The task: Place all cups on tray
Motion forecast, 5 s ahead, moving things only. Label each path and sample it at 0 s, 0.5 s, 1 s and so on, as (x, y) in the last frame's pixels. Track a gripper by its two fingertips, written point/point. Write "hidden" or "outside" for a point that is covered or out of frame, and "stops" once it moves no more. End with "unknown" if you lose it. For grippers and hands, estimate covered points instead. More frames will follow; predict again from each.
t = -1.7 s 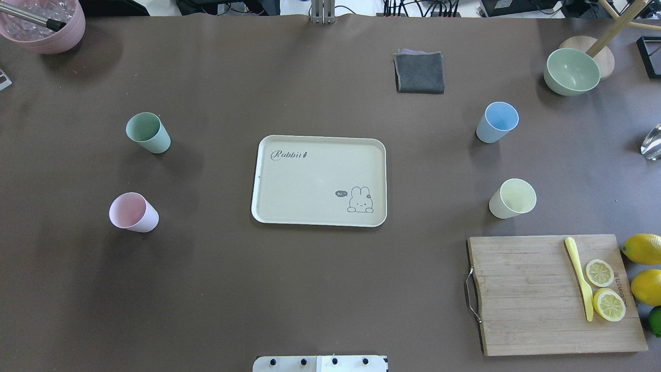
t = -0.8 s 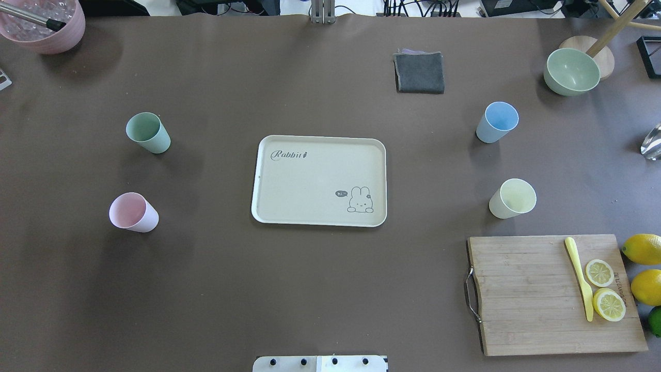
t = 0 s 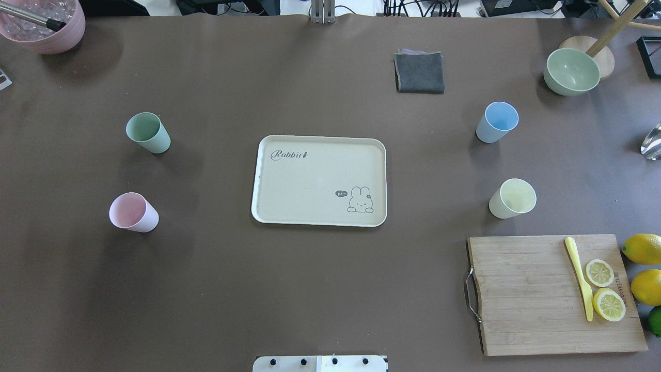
pink cup: (133, 212) (133, 212) (133, 212) (133, 212) (133, 212) (133, 212) (133, 212) (147, 206) (208, 186) (260, 175) (267, 178)
pale yellow cup: (512, 198) (512, 198) (512, 198) (512, 198) (510, 199) (497, 196) (477, 182) (451, 171) (405, 180) (379, 193) (376, 196)
robot's left gripper: outside outside outside/(1, 139) (19, 152)/(60, 151) (37, 153)/(77, 152) (67, 173)/(106, 172) (95, 205)/(128, 207) (125, 209)/(132, 209) (193, 181)/(194, 181) (256, 177)/(257, 177) (255, 182)/(268, 181)
robot's right gripper: outside outside (612, 160)/(645, 156) (537, 183)/(571, 179) (520, 199)/(543, 196) (509, 196)/(510, 196) (485, 181)/(486, 181) (464, 168)/(466, 168) (411, 185)/(412, 185) (388, 200)/(389, 200) (379, 188)/(401, 188)

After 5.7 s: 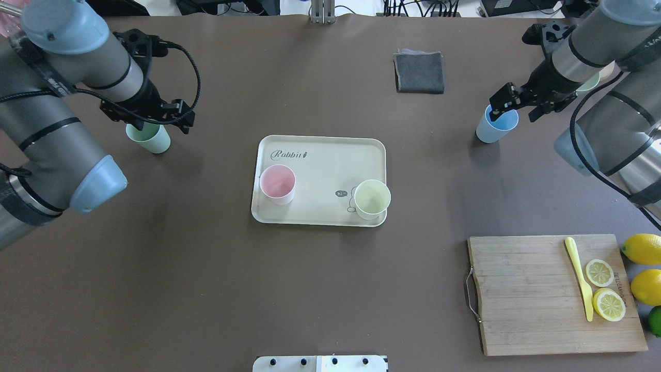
green cup: (148, 132) (148, 132) (148, 132) (148, 132) (176, 130) (206, 127) (236, 127) (264, 141) (272, 145) stops
blue cup: (498, 122) (498, 122) (499, 122) (495, 122) (451, 131) (404, 141) (362, 150) (361, 156) stops
robot's left gripper: (144, 127)/(186, 130) (99, 106)/(141, 113) (87, 109)/(128, 117) (101, 120)/(136, 126) (129, 135)/(135, 136) (162, 123)/(164, 123) (225, 129)/(227, 129) (258, 146)/(260, 146) (241, 141)/(271, 138) (141, 111)/(180, 112) outside/(32, 101)
robot's right gripper: (491, 119)/(528, 119) (512, 119)/(547, 117) (516, 122)/(534, 121) (512, 120)/(514, 120) (468, 112)/(469, 112) (403, 128)/(404, 128) (376, 155)/(378, 155) (365, 148)/(391, 151) (465, 115)/(503, 119) (554, 122)/(591, 120) (602, 125)/(640, 120)

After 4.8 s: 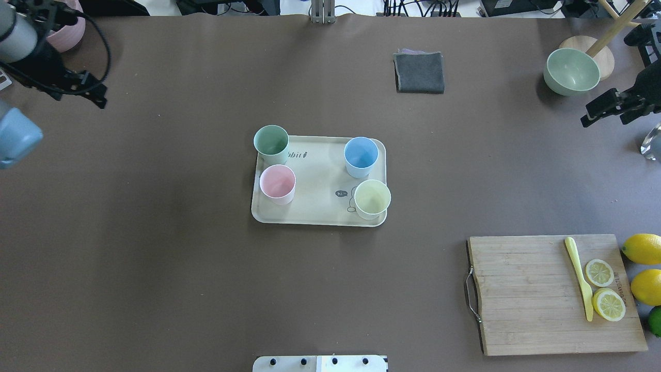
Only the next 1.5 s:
robot's left gripper: (63, 96)/(104, 104) outside outside outside
robot's right gripper: (584, 124)/(621, 120) (623, 128)/(660, 122) (653, 125)/outside outside

